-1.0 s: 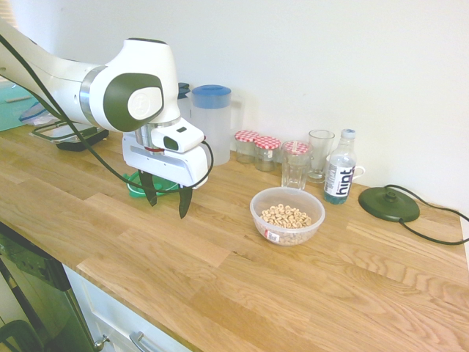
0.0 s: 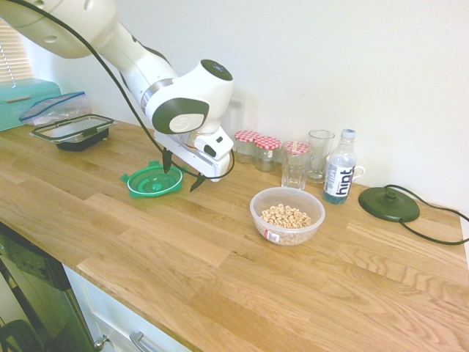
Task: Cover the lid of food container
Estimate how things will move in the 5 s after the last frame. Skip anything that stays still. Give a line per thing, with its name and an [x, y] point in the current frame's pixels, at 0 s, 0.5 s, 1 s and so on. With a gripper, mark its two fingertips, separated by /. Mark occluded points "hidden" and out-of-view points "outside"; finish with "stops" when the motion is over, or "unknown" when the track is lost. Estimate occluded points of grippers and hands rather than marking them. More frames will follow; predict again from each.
green lid with white handle: [154, 180] [154, 180] [154, 180] [154, 180] [154, 180] [152, 180] [150, 180] [146, 175] [143, 139] [185, 130] [239, 141]
gripper: [193, 189]/[171, 172] [188, 189]/[169, 170] [177, 189]/[160, 167] [172, 190]/[155, 167] [172, 192]/[156, 171] [169, 194]/[160, 181] [166, 189]/[165, 187] [164, 182]/[163, 182] [161, 124]/[160, 124] [207, 110]/[206, 111] [251, 87]/[250, 88]

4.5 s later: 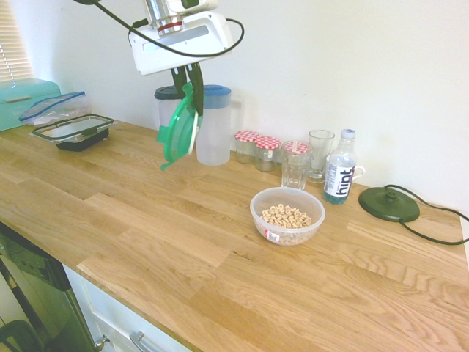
green lid with white handle: [181, 129] [236, 140] [290, 151] [307, 165] [298, 179] [292, 187] [288, 191] [286, 192] [283, 193] stops
gripper: [204, 111]/[203, 111] [247, 88]/[246, 89] [296, 109]/[295, 111] [297, 139]/[297, 141] [289, 149]/[288, 150] [277, 160]/[277, 161] [279, 163]/[279, 165] [282, 163]/[282, 165] [281, 167]/[281, 169] [267, 169]/[264, 180] [251, 148]/[235, 169]

